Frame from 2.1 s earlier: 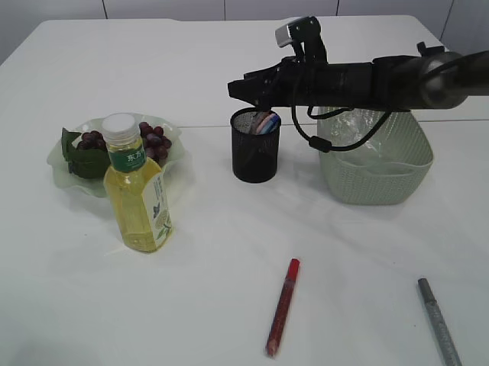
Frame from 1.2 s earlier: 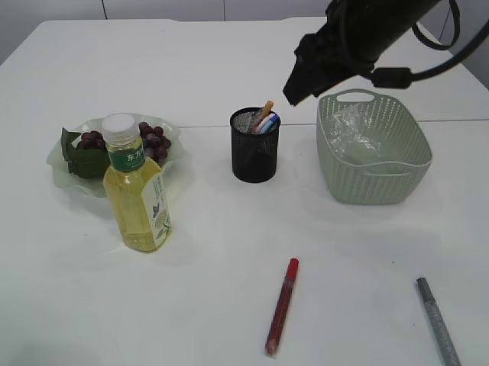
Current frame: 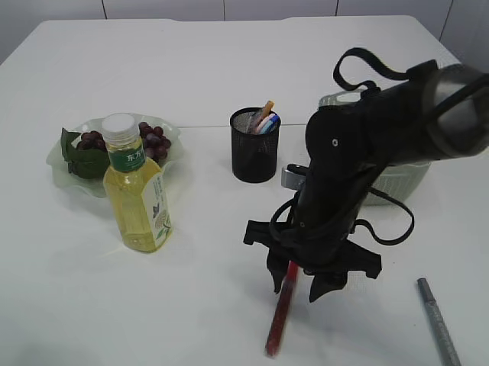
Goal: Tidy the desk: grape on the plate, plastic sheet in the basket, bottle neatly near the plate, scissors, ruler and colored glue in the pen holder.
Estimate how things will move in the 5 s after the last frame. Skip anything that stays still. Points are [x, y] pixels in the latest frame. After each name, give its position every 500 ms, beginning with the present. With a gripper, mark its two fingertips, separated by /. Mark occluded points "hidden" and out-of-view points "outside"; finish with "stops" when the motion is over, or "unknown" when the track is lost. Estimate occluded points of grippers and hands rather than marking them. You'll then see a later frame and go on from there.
red glitter glue pen: [283, 307] [283, 307] [284, 308] [269, 297] [253, 227] [249, 121] [244, 49] [244, 66] [246, 105] [246, 135] [246, 135]
robot's right gripper: [277, 287]/[308, 295] [274, 293]/[303, 302] [281, 297]/[294, 301] [268, 300]/[273, 300] [240, 206]/[242, 207] [242, 113]/[244, 113] [239, 34]/[241, 34] [240, 64]/[242, 64] [239, 79]/[244, 77] [237, 81]/[247, 77] [246, 21]/[260, 19]

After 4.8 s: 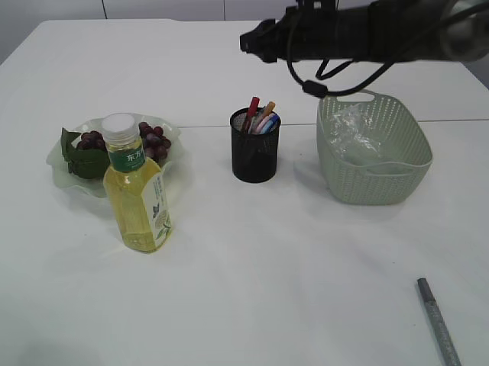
silver glitter glue pen: [439, 326] [439, 326] [439, 326] [439, 326] [439, 326] [438, 326] [436, 326] [411, 296] [339, 180] [268, 65] [251, 68]
robot's right gripper: [242, 43]/[255, 41] [297, 61]/[313, 58] [388, 195]/[407, 190] [423, 265]/[447, 259] [420, 297]/[444, 291] [419, 318]/[444, 312] [418, 325]/[439, 319] [407, 312]/[412, 311] [296, 197]/[300, 197] [258, 52]/[261, 53] [237, 29]/[240, 29]

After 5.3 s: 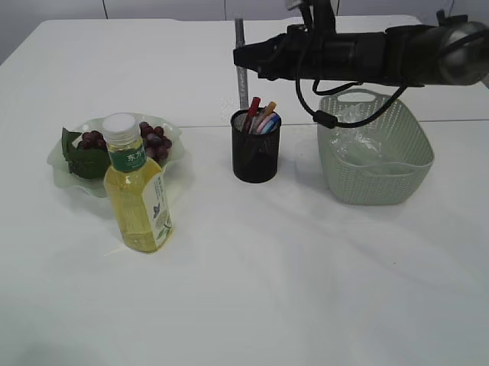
silver glitter glue pen: [242, 74] [244, 99] [245, 125] [245, 134] stops
robot's right gripper: [237, 57]/[239, 56] [238, 78]/[241, 76] [234, 85]/[243, 79] [244, 65]/[255, 60] [328, 69]/[346, 67] [421, 135]/[444, 130] outside outside stops

